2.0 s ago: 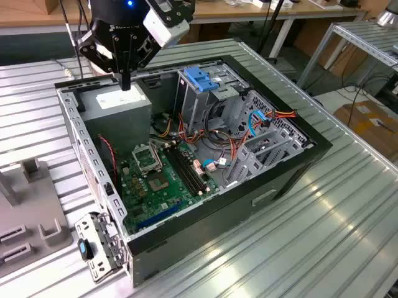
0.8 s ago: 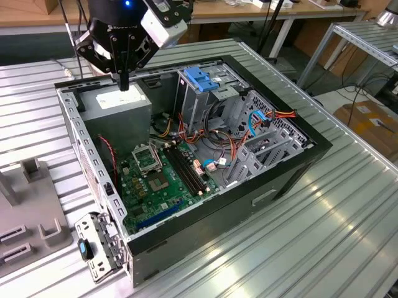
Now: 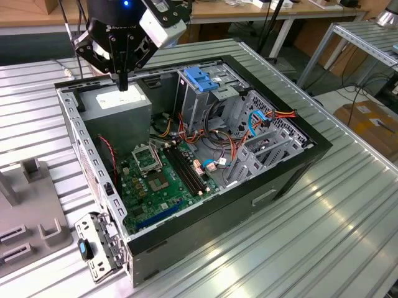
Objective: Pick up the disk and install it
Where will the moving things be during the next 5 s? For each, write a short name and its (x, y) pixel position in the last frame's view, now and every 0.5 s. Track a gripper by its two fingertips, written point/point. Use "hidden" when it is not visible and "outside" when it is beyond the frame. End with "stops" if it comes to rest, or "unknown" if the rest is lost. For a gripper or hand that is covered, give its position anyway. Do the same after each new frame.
gripper: (124, 90)/(124, 90) (124, 90)/(123, 90) (123, 90)/(122, 90) (121, 90)/(121, 90) (120, 91)/(120, 91) (118, 91)/(118, 91) (117, 91)/(116, 91) stops

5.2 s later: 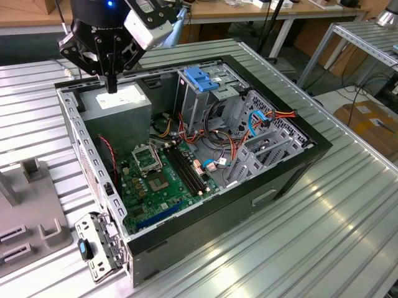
gripper: (114, 92)/(113, 92) (112, 92)/(112, 92) (112, 92)/(111, 93) (111, 93)/(111, 93) (108, 93)/(108, 93) (104, 94)/(104, 94) (101, 95)/(101, 95) (101, 95)/(101, 95) (100, 95)/(100, 95) stops

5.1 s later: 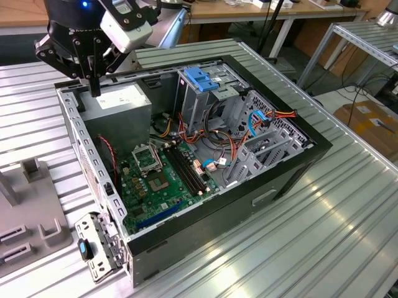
gripper: (97, 96)/(97, 96) (96, 96)/(96, 96) (96, 96)/(95, 96) (95, 96)/(95, 96) (92, 97)/(91, 97) (83, 99)/(83, 99) (74, 101)/(74, 101) (66, 102)/(66, 103) (60, 104)/(59, 104) (54, 105)/(53, 105) (47, 107)/(46, 107)

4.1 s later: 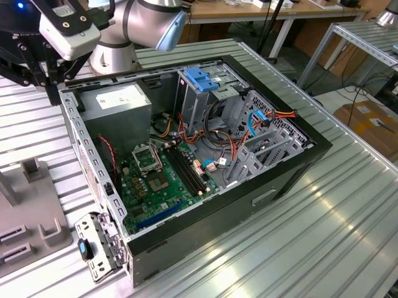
gripper: (59, 104)/(58, 104) (53, 105)/(52, 106) (45, 107)/(45, 107) (37, 109)/(37, 109) (28, 111)/(28, 111) (17, 113)/(17, 113) (16, 114)/(16, 114) (16, 114)/(15, 114) (13, 114)/(13, 114) (11, 115)/(10, 115) (9, 115)/(9, 115)

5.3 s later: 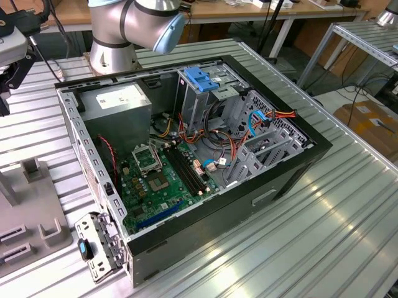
gripper: (7, 116)/(7, 116) (7, 116)/(7, 116) (7, 116)/(7, 116) (2, 117)/(2, 117) outside outside outside outside outside outside outside

